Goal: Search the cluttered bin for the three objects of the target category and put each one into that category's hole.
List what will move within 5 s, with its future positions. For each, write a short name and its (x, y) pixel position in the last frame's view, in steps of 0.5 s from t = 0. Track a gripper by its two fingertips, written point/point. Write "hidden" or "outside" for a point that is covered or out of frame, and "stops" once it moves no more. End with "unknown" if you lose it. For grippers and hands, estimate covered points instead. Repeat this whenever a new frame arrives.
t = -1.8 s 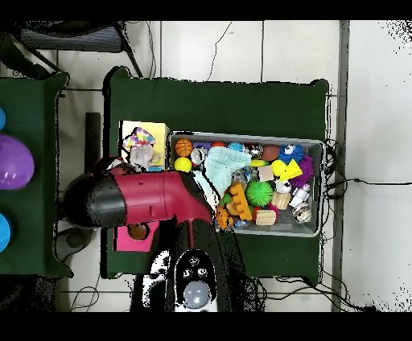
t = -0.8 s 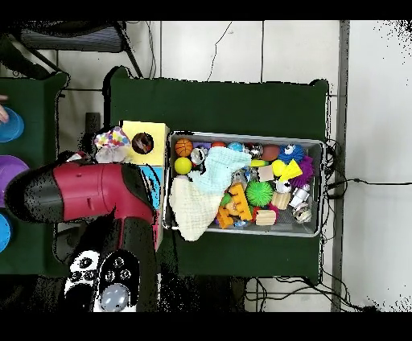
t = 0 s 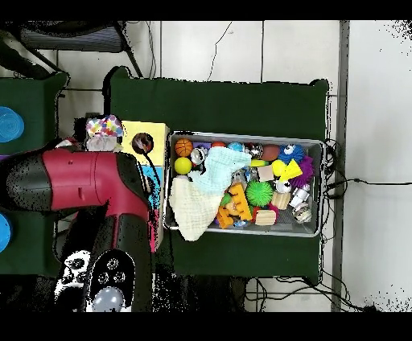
colorful polka-dot cloth: (104, 135) (109, 130) (124, 120) (146, 114) (150, 119) (143, 130) (137, 137) (136, 137) (138, 135) (141, 134) (142, 133)
gripper: (93, 154)/(93, 154) (95, 149)/(95, 149) (114, 131)/(114, 131) (144, 124)/(144, 124) (148, 134)/(148, 134) (132, 157)/(132, 157) (127, 169)/(127, 169) (122, 160)/(129, 170) (120, 151)/(129, 162) (127, 146)/(136, 157) (136, 154)/(145, 165)

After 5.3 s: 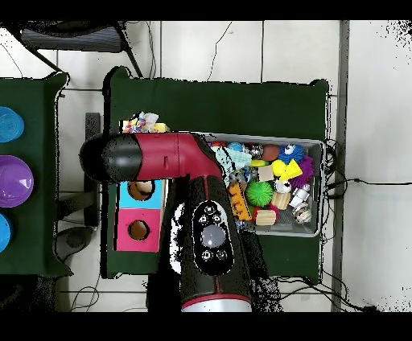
gripper: (139, 154)/(149, 165) (145, 155)/(145, 155) (141, 151)/(141, 151) (145, 152)/(145, 152) (147, 150)/(147, 150) (141, 151)/(141, 151) (134, 157)/(134, 157) (136, 148)/(136, 148) (149, 140)/(149, 140) (154, 143)/(154, 143) (151, 146)/(151, 146)

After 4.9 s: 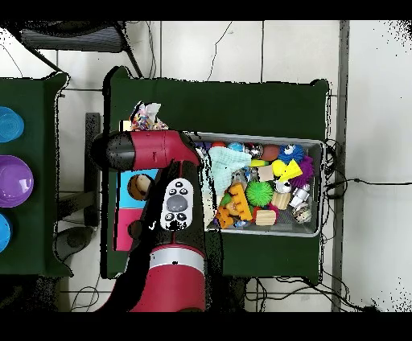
gripper: (152, 145)/(152, 145) (150, 149)/(150, 149) (146, 150)/(146, 150) (145, 151)/(145, 151) (145, 153)/(145, 153) (143, 159)/(143, 159) (135, 162)/(135, 162) (134, 163)/(134, 163) (143, 162)/(143, 162) (153, 166)/(153, 166) (155, 163)/(155, 163)

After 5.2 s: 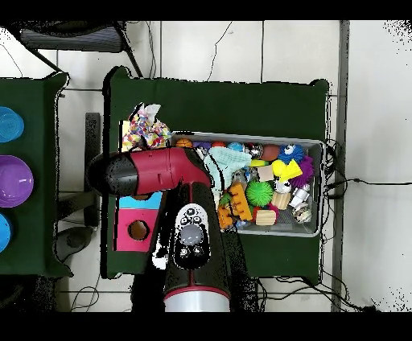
gripper: (155, 162)/(155, 162) (154, 158)/(154, 158) (154, 160)/(154, 160) (153, 160)/(153, 160) (154, 135)/(154, 135) (160, 120)/(160, 120) (165, 121)/(165, 121) (165, 125)/(165, 125) (165, 132)/(165, 132) (162, 142)/(162, 142) (154, 141)/(154, 141)

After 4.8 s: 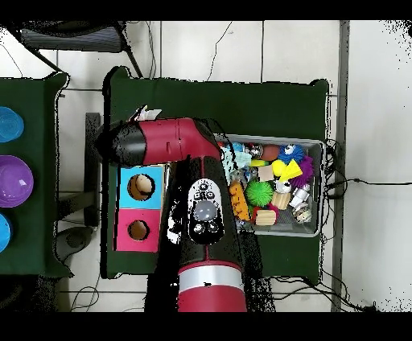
colorful polka-dot cloth: (146, 132) (141, 132) (133, 132) (146, 129) stops
gripper: (158, 142)/(158, 142) (143, 138)/(143, 138) (122, 143)/(122, 143) (115, 146)/(115, 146) (121, 150)/(121, 150) (151, 146)/(151, 146) (176, 148)/(176, 148) (171, 154)/(171, 154) (147, 163)/(147, 163) (148, 162)/(148, 162) (151, 155)/(151, 155)

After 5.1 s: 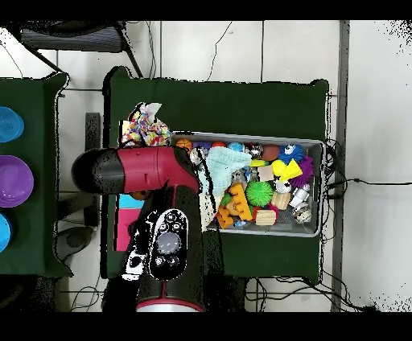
gripper: (150, 154)/(150, 154) (146, 152)/(146, 152) (149, 139)/(149, 139) (149, 129)/(149, 129) (154, 122)/(154, 122) (161, 124)/(161, 124) (162, 125)/(162, 125) (164, 125)/(164, 125) (165, 128)/(165, 128) (161, 127)/(161, 127) (154, 122)/(154, 122)

